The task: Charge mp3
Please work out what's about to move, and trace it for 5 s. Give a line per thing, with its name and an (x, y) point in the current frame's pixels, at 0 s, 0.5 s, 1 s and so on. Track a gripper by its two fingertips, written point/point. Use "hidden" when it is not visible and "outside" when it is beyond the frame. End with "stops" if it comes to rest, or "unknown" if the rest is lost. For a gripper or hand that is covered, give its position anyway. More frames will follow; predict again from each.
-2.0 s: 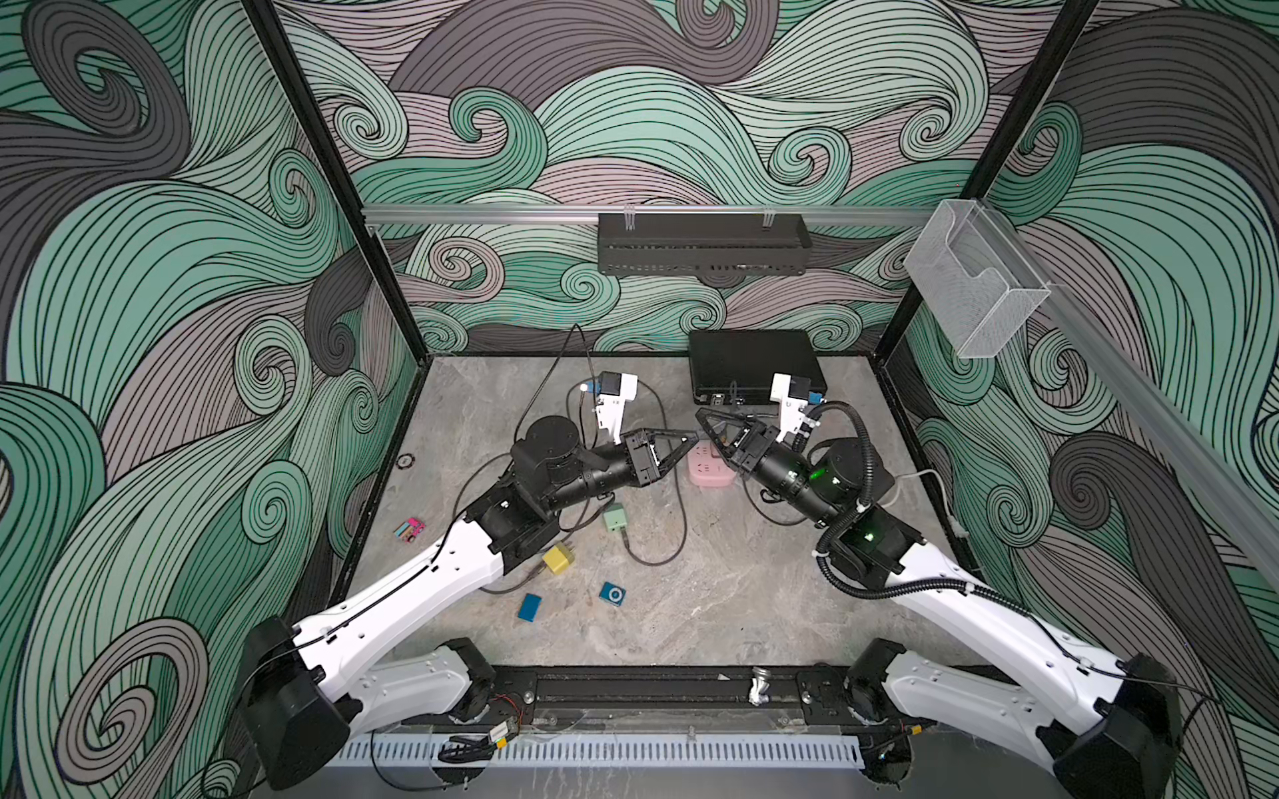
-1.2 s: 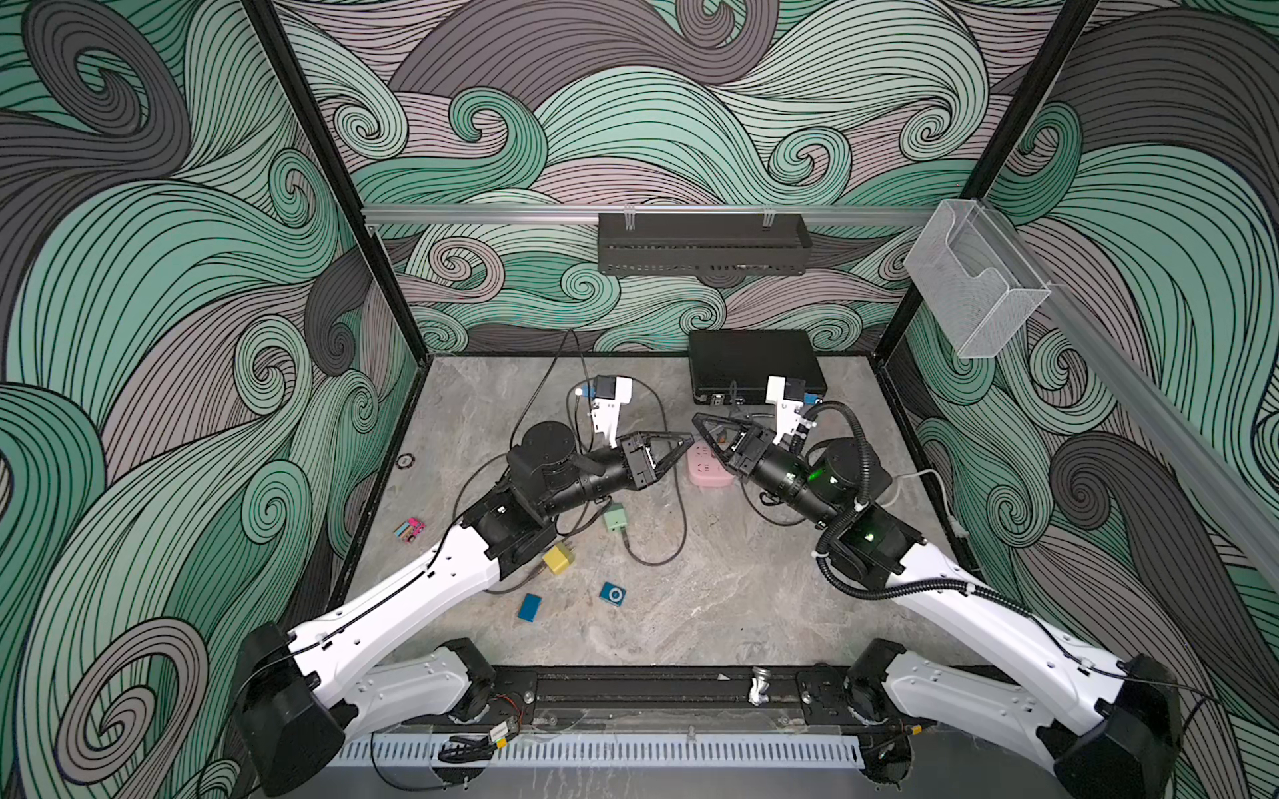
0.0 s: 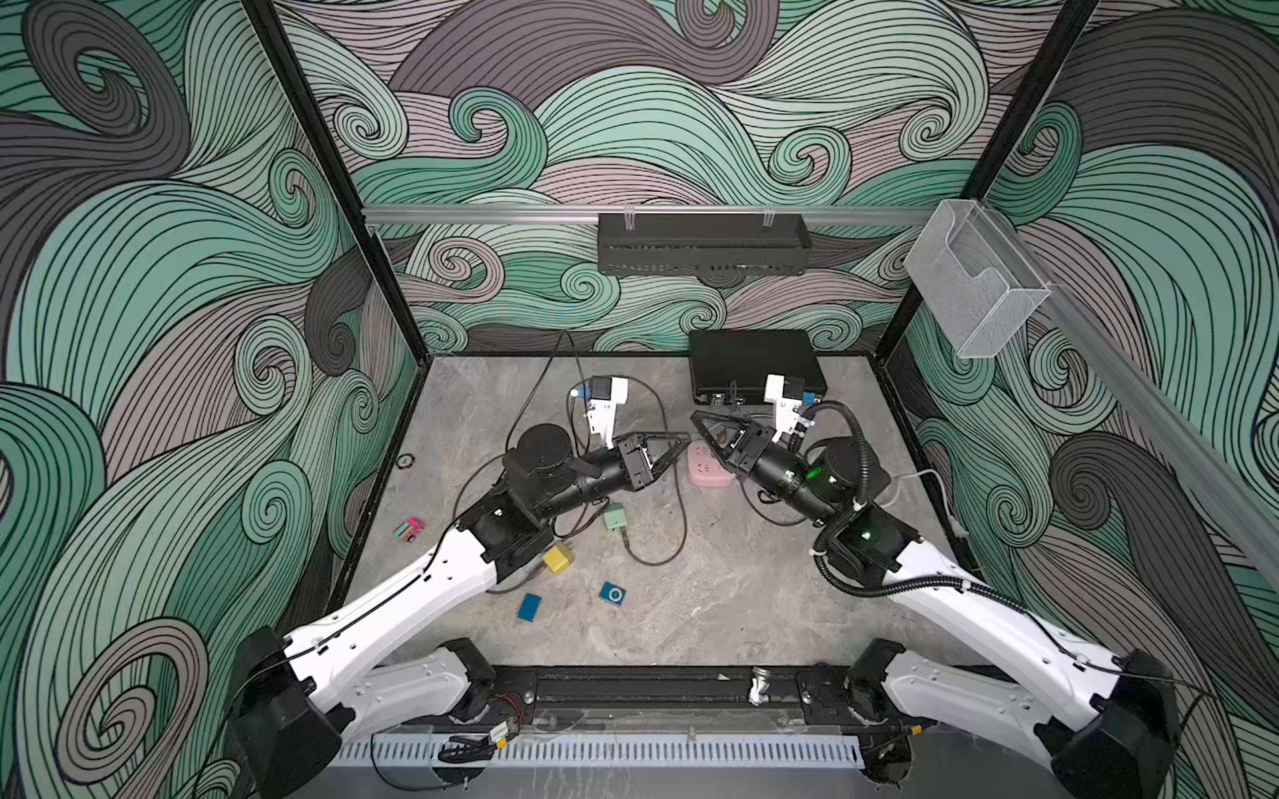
robot's left gripper: (686, 440)/(689, 439) (689, 441)/(690, 440) (683, 436)/(684, 436) (686, 435)/(687, 435) (686, 437)/(696, 435) (610, 502)/(630, 501) (593, 578)/(612, 578) (606, 605)/(613, 605) (621, 612)/(626, 612) (630, 612)/(634, 613) (613, 622)/(616, 623)
robot's right gripper: (693, 416)/(693, 416) (693, 416)/(693, 416) (695, 419)/(696, 427) (690, 425)/(690, 427) (693, 425)/(693, 426) (711, 444)/(712, 445) (717, 472)/(718, 473) (718, 474)/(720, 474) (724, 476)/(726, 476) stops

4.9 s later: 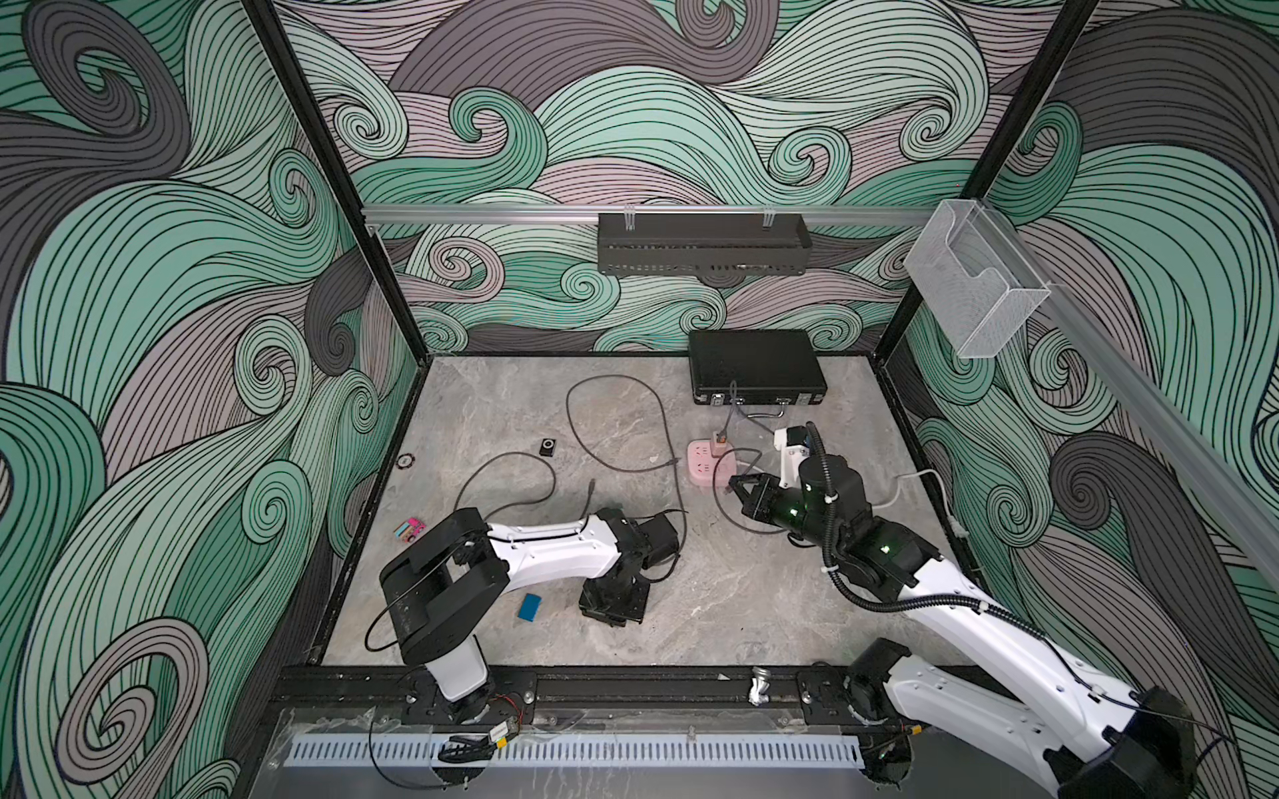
blue mp3 player: hidden hidden (610, 589) (610, 589) (610, 589) (610, 589) (610, 589) (617, 584) (628, 575) (639, 513) (651, 441)
robot's left gripper: (614, 625)/(618, 626) (622, 593)/(627, 594) (629, 570)/(644, 571) (594, 576)/(619, 582) (600, 580)/(624, 588) (603, 582)/(624, 590) (608, 580)/(627, 588) (608, 582)/(624, 589) (610, 583)/(622, 588) (638, 507)/(650, 505) (644, 434)/(654, 430)
robot's right gripper: (732, 481)/(734, 481) (732, 481)/(734, 481) (737, 479)/(739, 479) (733, 481)/(735, 482) (733, 482)/(734, 482) (733, 482)/(734, 482) (734, 482)/(735, 482) (734, 482)/(735, 482) (732, 482)/(734, 483) (724, 458)/(726, 458) (710, 409)/(712, 409)

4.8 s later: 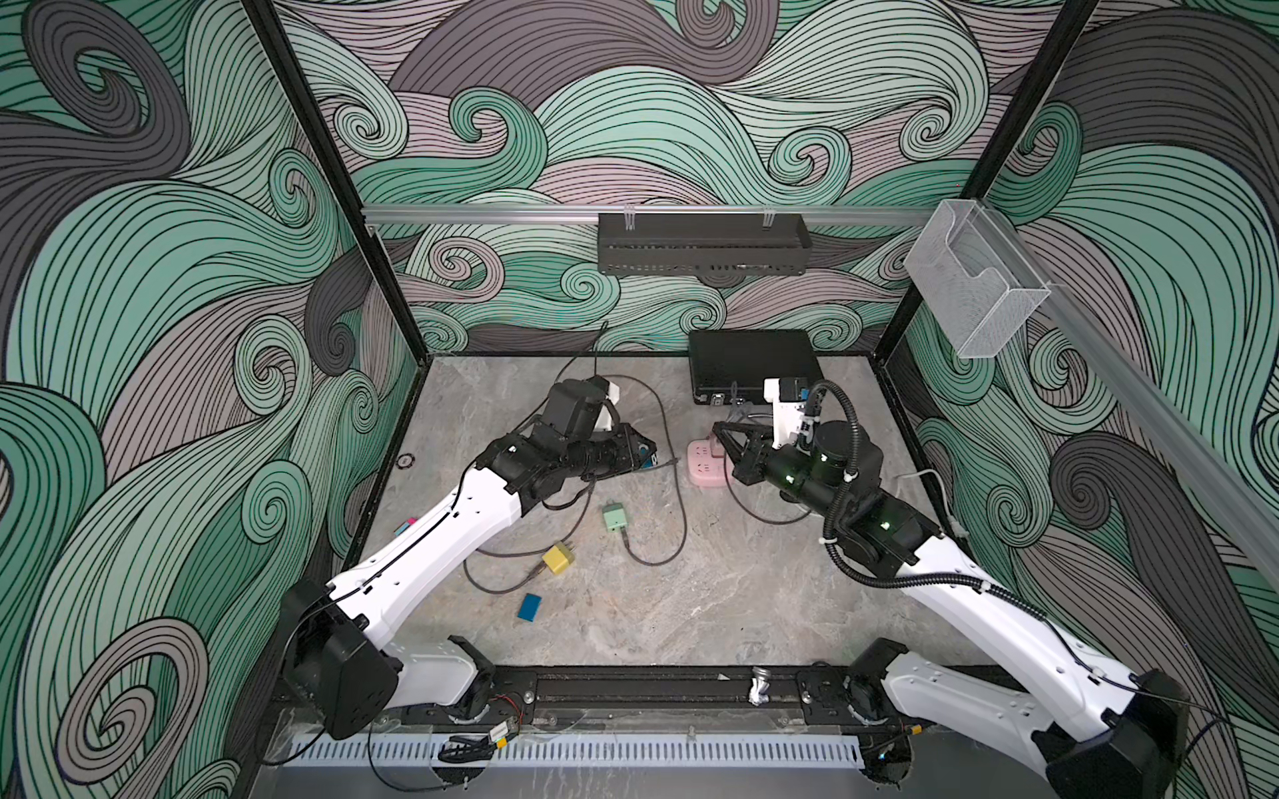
blue mp3 player: (647, 459) (658, 407) (659, 404) stops
robot's left gripper: (642, 452)/(653, 449) (652, 397)/(661, 392) (656, 394)/(665, 390) (654, 390)/(663, 385) (655, 389)/(663, 385) (654, 390)/(663, 385) (654, 390)/(662, 385) (648, 392)/(657, 386) (650, 380)/(659, 374) (643, 391)/(652, 386) (648, 390)/(657, 385)
robot's right gripper: (715, 427)/(716, 427) (684, 401)/(686, 401) (678, 389)/(680, 388) (680, 385)/(681, 384) (676, 386)/(677, 385) (673, 386)/(674, 386) (672, 388)/(673, 387) (665, 393)/(666, 392) (666, 409)/(668, 409) (687, 385)/(689, 384) (676, 383)/(678, 383)

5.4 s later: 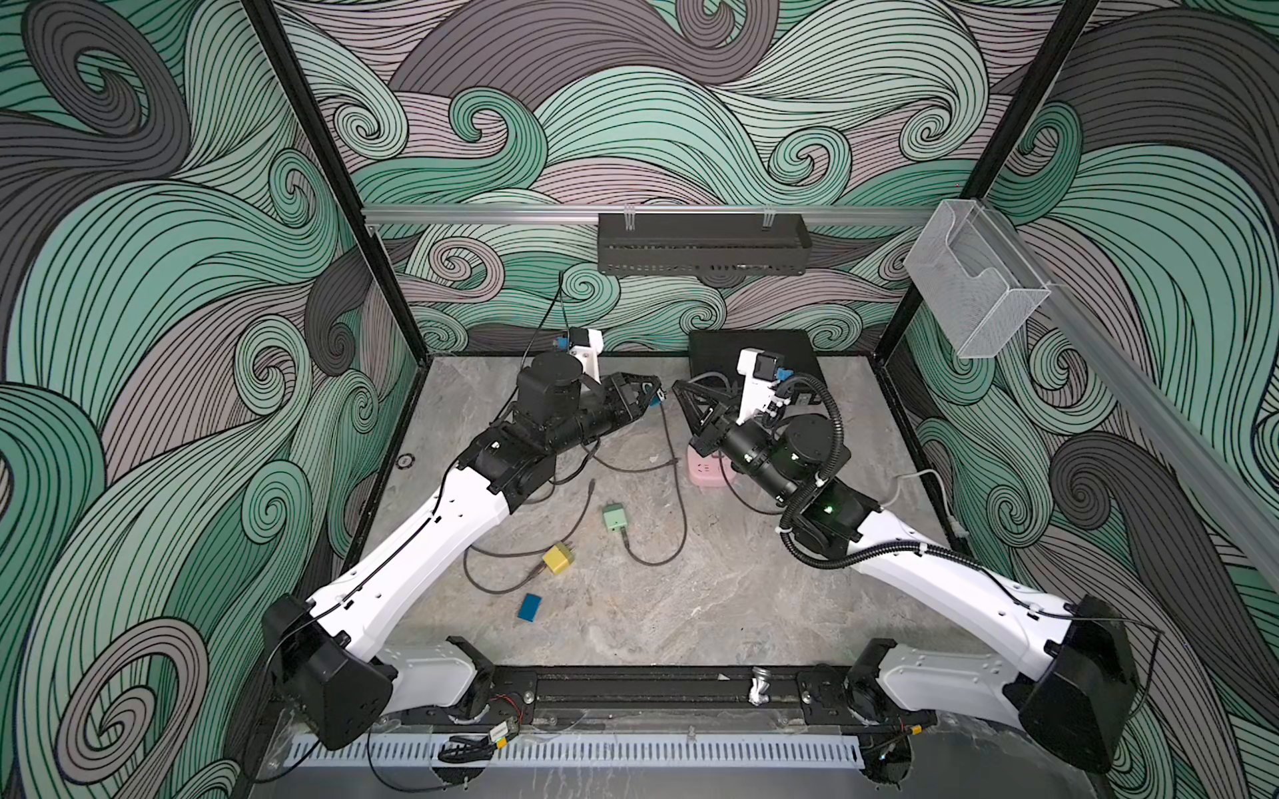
blue mp3 player: (655, 396) (655, 398) (656, 400) (659, 400) (661, 394) hidden hidden hidden hidden (791, 459) (753, 543)
grey charging cable: (757, 453) (757, 453) (757, 453) (757, 453) (755, 453) (751, 457) (747, 460) (762, 461) (789, 461) (802, 490) (795, 533)
robot's left gripper: (649, 389)/(658, 384) (651, 389)/(660, 384) (652, 390)/(661, 385) (654, 393)/(663, 387) (655, 387)/(664, 382) (665, 378)/(675, 373) (660, 384)/(671, 379) (671, 423)/(682, 421) (750, 392)/(762, 393) (826, 439)/(836, 442) (741, 560)/(752, 561)
robot's right gripper: (676, 384)/(677, 383) (673, 386)/(675, 385) (674, 387)/(676, 386) (672, 391)/(674, 390) (671, 386)/(672, 386) (659, 409)/(673, 404) (666, 428)/(690, 415) (772, 414)/(804, 413) (866, 434)/(890, 458) (913, 431)/(935, 460) (903, 423)/(924, 450)

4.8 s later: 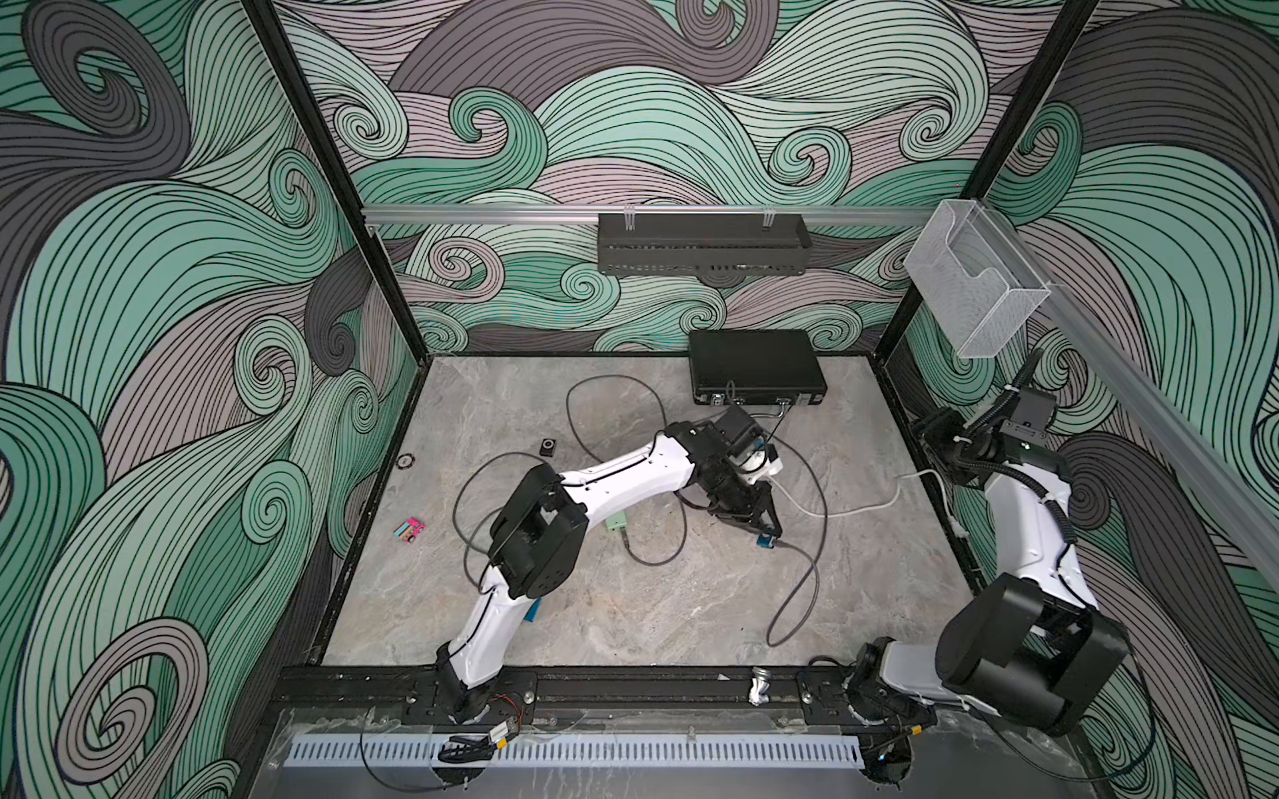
blue mp3 player: (765, 539) (733, 547) (759, 507) (759, 504) (759, 501) (759, 497) (759, 497) (759, 497) hidden hidden hidden
green charger: (614, 519) hidden hidden hidden hidden (614, 519) (614, 519) (613, 520) (613, 521) (621, 509) (639, 460)
grey charging cable: (797, 533) (791, 533) (797, 511) (787, 516) (776, 521) (765, 525) stops
robot's left gripper: (768, 531)/(779, 533) (734, 542)/(745, 544) (760, 500)/(771, 501) (751, 488)/(775, 493) (748, 459)/(773, 466) (593, 486)/(618, 486) (592, 511)/(618, 507) (599, 513)/(627, 509) (602, 521)/(618, 518) (615, 506)/(631, 498) (626, 459)/(637, 447)
robot's right gripper: (912, 423)/(933, 451) (891, 423)/(914, 448) (883, 415)/(907, 439) (879, 414)/(904, 437) (858, 418)/(885, 437) (769, 439)/(797, 447) (711, 474)/(739, 474) (704, 480)/(733, 479) (701, 492)/(729, 491) (708, 510)/(735, 511) (700, 487)/(719, 488)

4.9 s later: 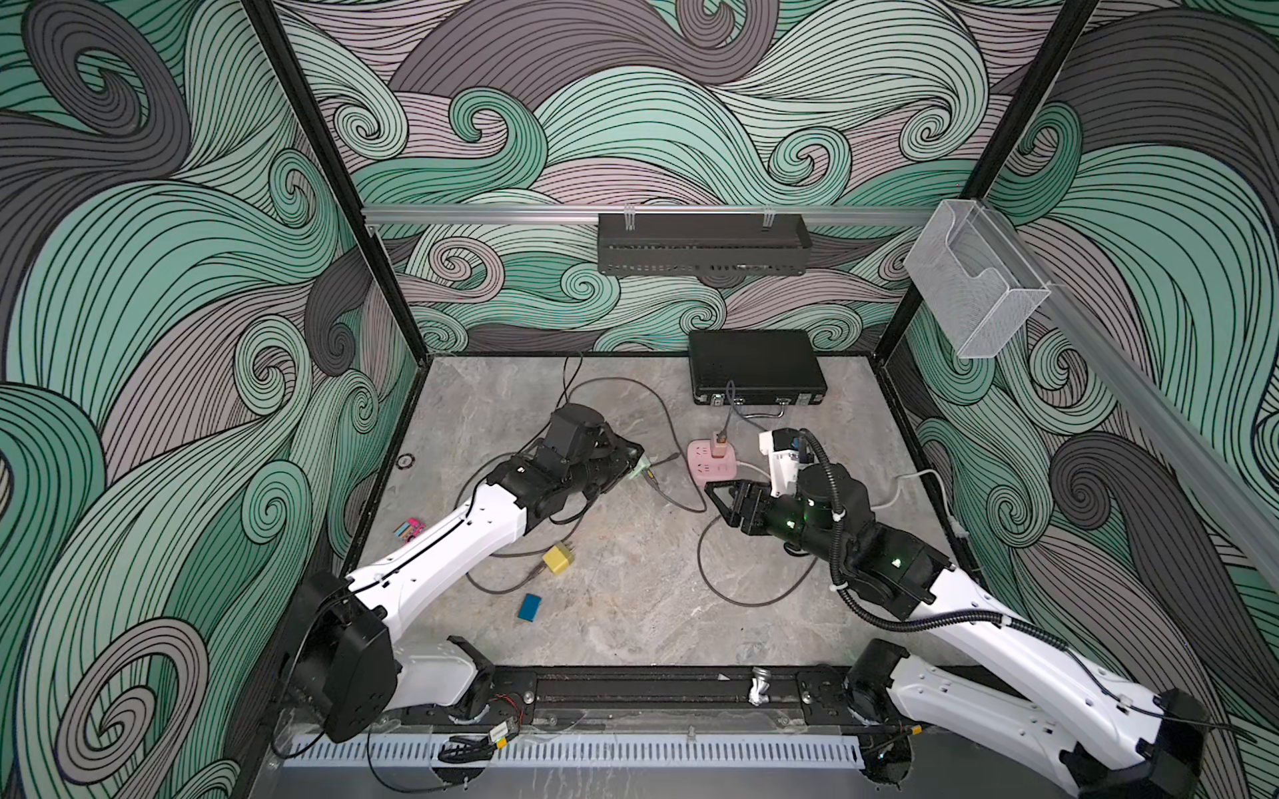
green charger: (637, 465) (643, 437) (639, 425) (640, 423) (643, 425) (645, 424) (649, 422) (649, 423) (648, 427) stops
robot's left gripper: (627, 463)/(640, 452) (634, 438)/(642, 424) (632, 420)/(638, 405) (633, 423)/(638, 408) stops
robot's right gripper: (706, 487)/(727, 489) (654, 522)/(673, 514) (632, 488)/(652, 478) (641, 450)/(663, 438) (639, 442)/(660, 429) (636, 437)/(659, 422) (643, 429)/(658, 420) (643, 429)/(654, 421) (645, 435)/(661, 425) (640, 436)/(656, 425) (637, 439)/(647, 432)

